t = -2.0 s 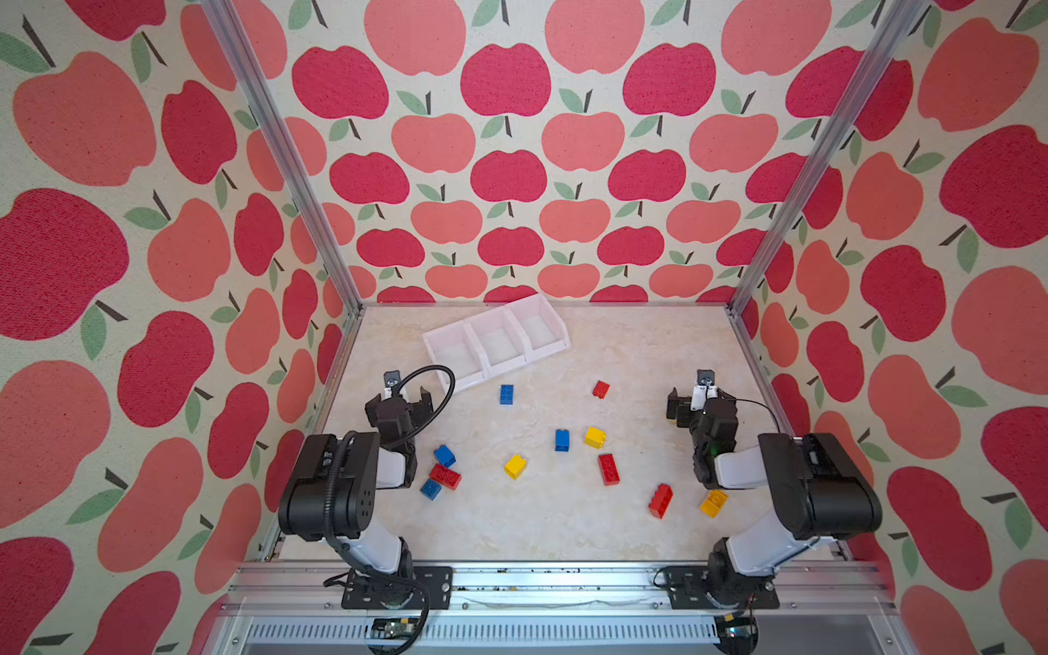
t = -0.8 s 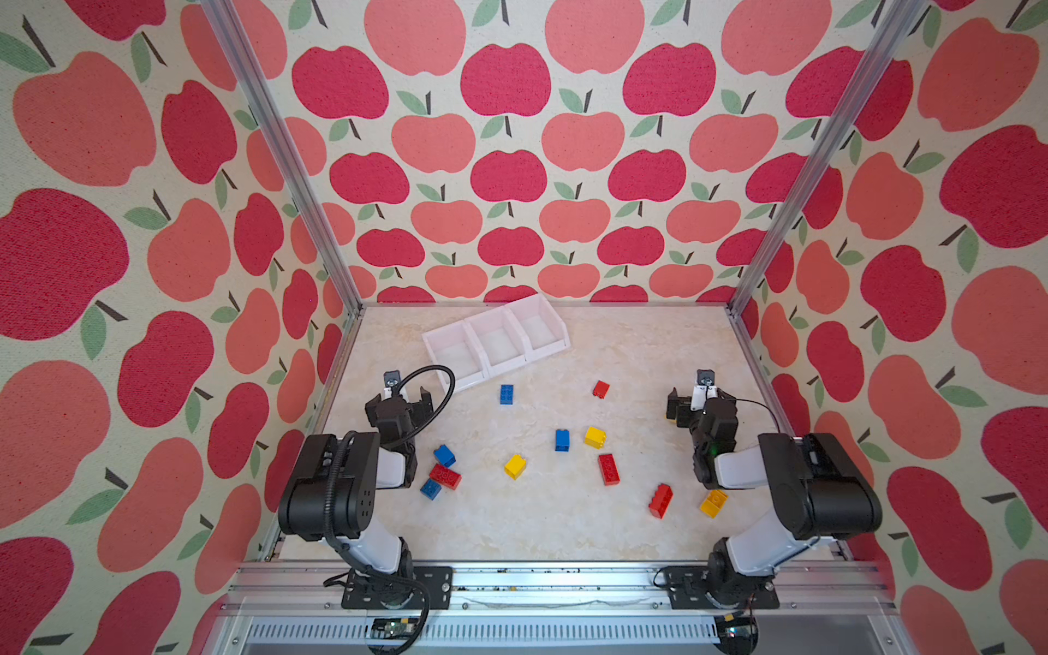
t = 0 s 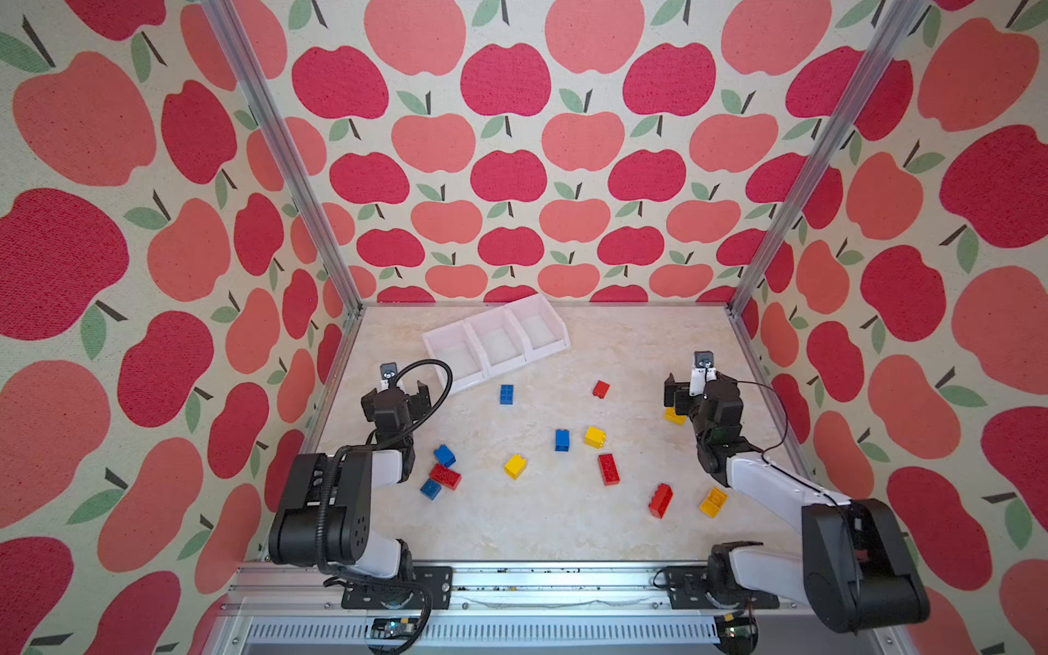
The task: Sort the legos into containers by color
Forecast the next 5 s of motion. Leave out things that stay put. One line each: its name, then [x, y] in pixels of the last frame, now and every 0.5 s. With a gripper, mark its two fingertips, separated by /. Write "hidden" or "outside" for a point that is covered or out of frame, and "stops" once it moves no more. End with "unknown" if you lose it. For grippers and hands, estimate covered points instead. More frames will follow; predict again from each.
white three-compartment tray: [496, 342] [496, 342] [496, 342] [496, 342] [496, 342] [500, 344] [516, 342] [530, 344] [541, 344] stops
left gripper: [367, 393]/[422, 385] [362, 362]/[419, 350] [393, 356]/[433, 345] [423, 361]/[443, 354] [425, 359]/[441, 354] [428, 357]/[442, 352] [444, 348]/[456, 344] [458, 345]/[469, 342] [468, 343]/[479, 341] [469, 345]/[484, 341] [464, 352]/[473, 337]

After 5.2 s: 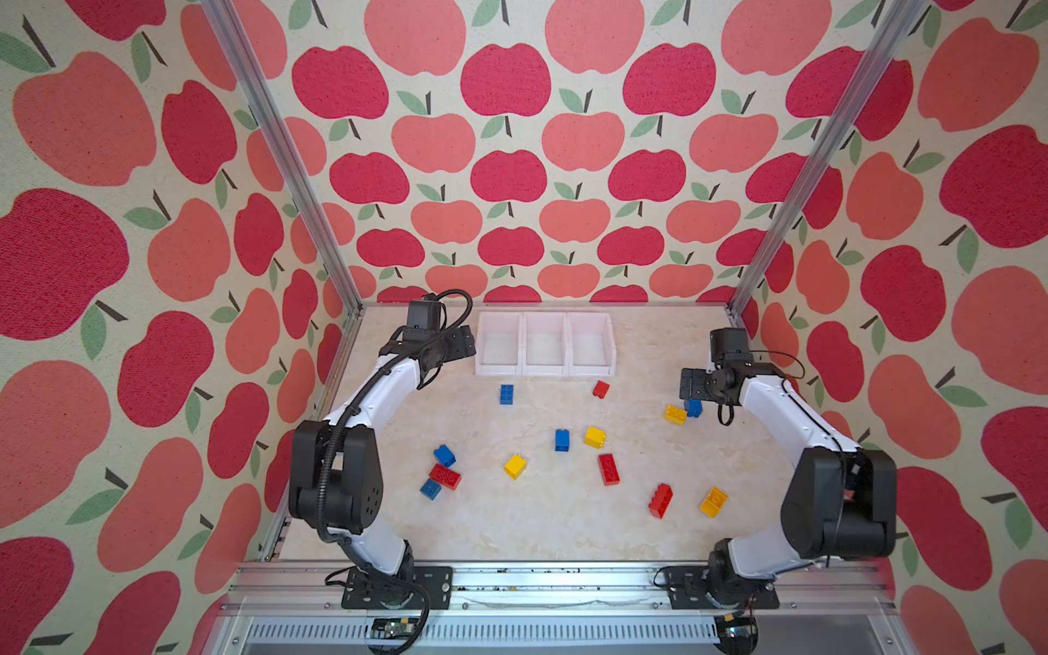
small blue lego brick: [693, 408] [693, 408] [693, 408] [693, 408] hidden hidden [573, 350] hidden [542, 355] stops
left gripper: [462, 355]/[468, 336] [458, 373]/[460, 352] [454, 385]/[454, 364] [452, 389]/[452, 368] [452, 391]/[451, 370] stops
right gripper: [684, 393]/[711, 398] [687, 397]/[709, 404] [688, 401]/[706, 409] [688, 403]/[703, 408] [668, 388]/[682, 393] [634, 370]/[647, 375] [562, 348]/[575, 356] [538, 347]/[552, 354] [535, 348]/[553, 358] [544, 358]/[561, 367] [567, 384]/[580, 398]

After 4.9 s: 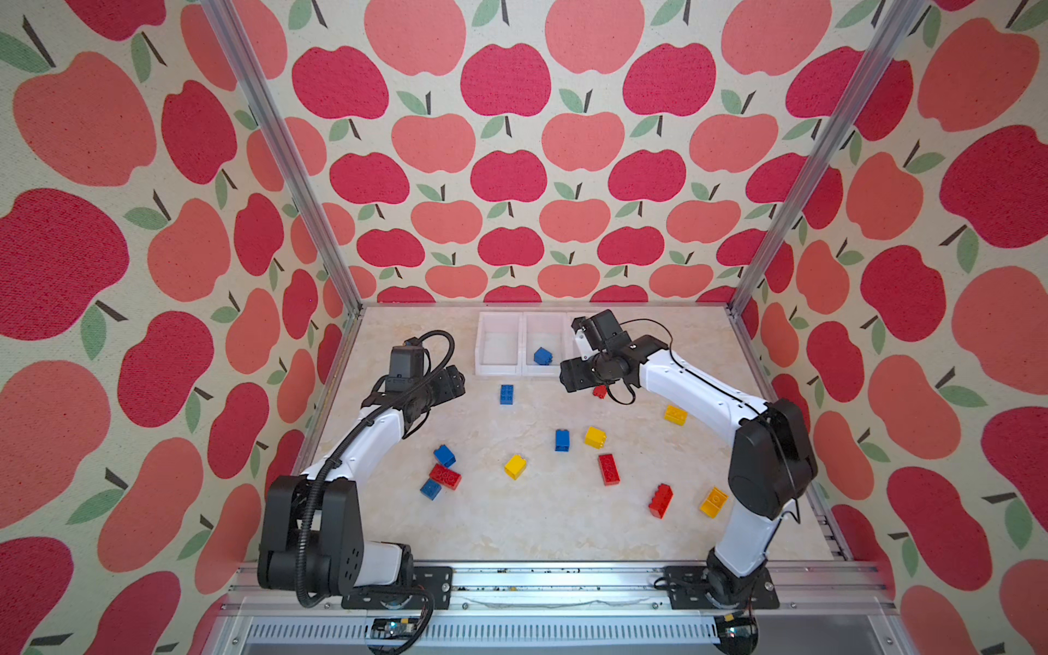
long red lego brick: [609, 468] [609, 468] [609, 468] [609, 468] [609, 468] hidden hidden hidden hidden [597, 344] [598, 346]
right gripper: [563, 375]/[576, 388] [580, 421]/[596, 436] [590, 454]/[612, 464] [597, 467]/[619, 471] [599, 470]/[619, 470] [599, 440]/[618, 441] [598, 391]/[616, 393] [592, 351]/[609, 351] [587, 342]/[604, 343] stops

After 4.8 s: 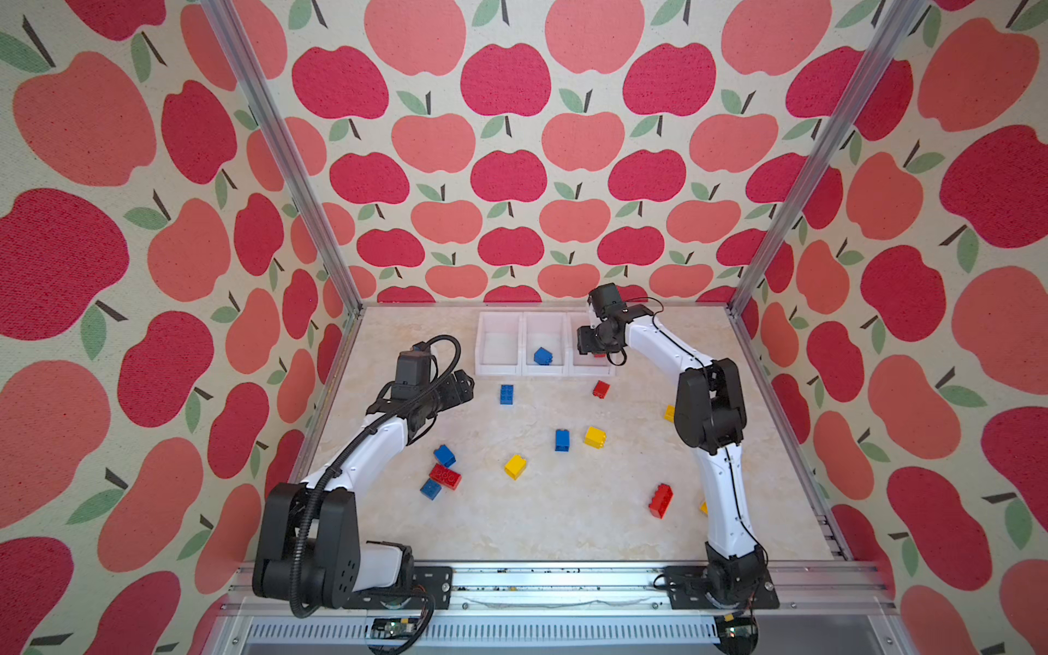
left gripper: [468, 400]/[465, 378] [471, 402]/[467, 381] [481, 410]/[480, 388] [507, 436]/[513, 415] [520, 463]/[535, 440] [518, 472]/[533, 452] [518, 472]/[530, 456] [513, 454]/[525, 439] [503, 403]/[513, 386] [498, 368]/[506, 352] [498, 358]/[506, 344]
right gripper: [581, 346]/[608, 346] [579, 347]/[605, 347] [584, 365]/[609, 366] [595, 390]/[620, 392] [608, 399]/[631, 405] [616, 408]/[639, 414] stops

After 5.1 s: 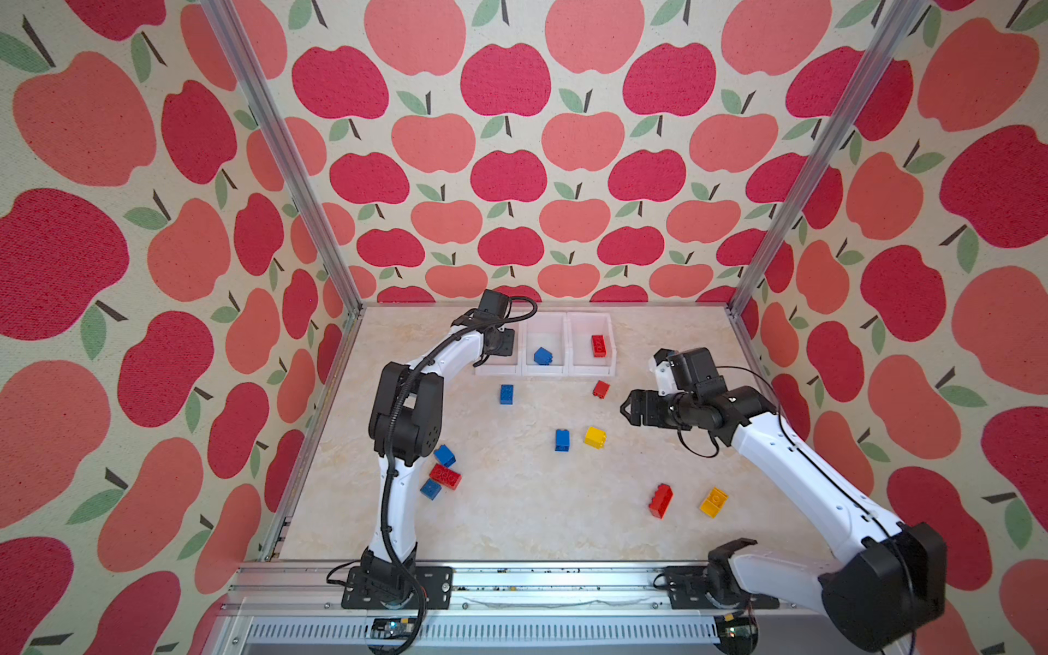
long red lego brick: [660, 499] [660, 499] [660, 499] [660, 499] [660, 499] [660, 499] [660, 501] [651, 473] [639, 438] [616, 388] [596, 348]
left gripper: [498, 355]/[506, 342] [500, 354]/[509, 334] [502, 350]/[509, 330] [504, 359]/[507, 338] [502, 371]/[505, 350] [501, 375]/[504, 354] [500, 379]/[502, 358] [495, 388]/[496, 367] [490, 398]/[490, 377] [484, 408]/[484, 386] [480, 412]/[480, 389]
right gripper: [622, 413]/[645, 419] [622, 413]/[645, 419] [623, 417]/[646, 424] [629, 443]/[655, 450] [641, 479]/[670, 490] [645, 493]/[673, 503] [648, 494]/[670, 503] [639, 468]/[660, 474] [628, 436]/[648, 439] [607, 390]/[625, 388] [589, 352]/[606, 346]

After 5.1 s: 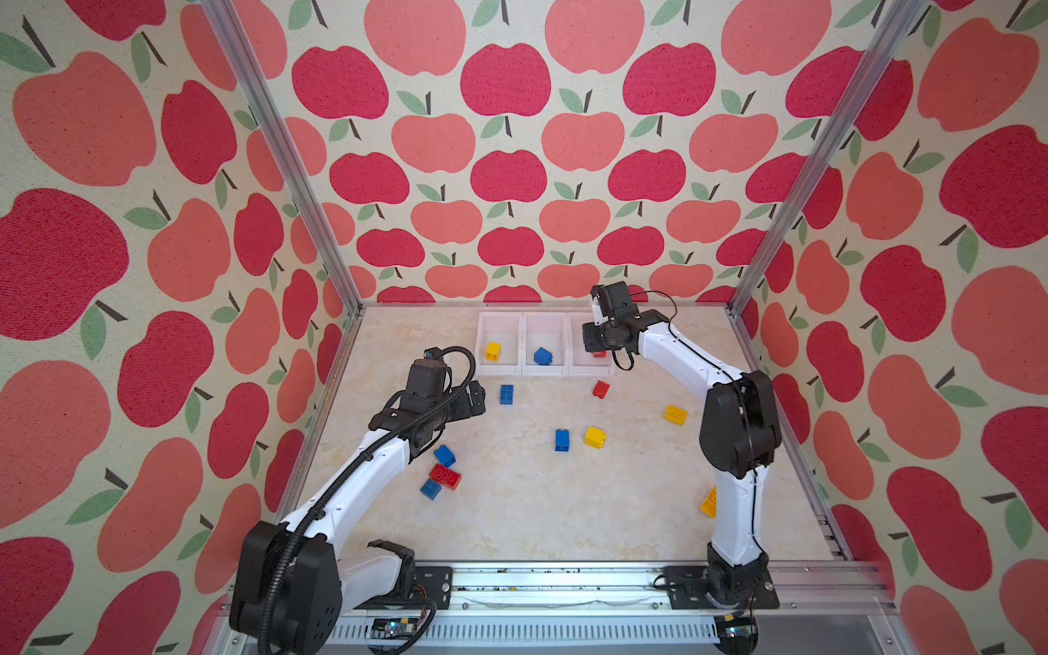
right gripper: [586, 346]/[603, 339] [579, 346]/[596, 339] [577, 345]/[598, 339] [581, 343]/[602, 338] [603, 356]/[621, 350] [632, 378]/[653, 375] [653, 394]/[680, 401] [657, 403]/[686, 416] [661, 407]/[686, 419] [657, 406]/[679, 416] [649, 401]/[670, 411]

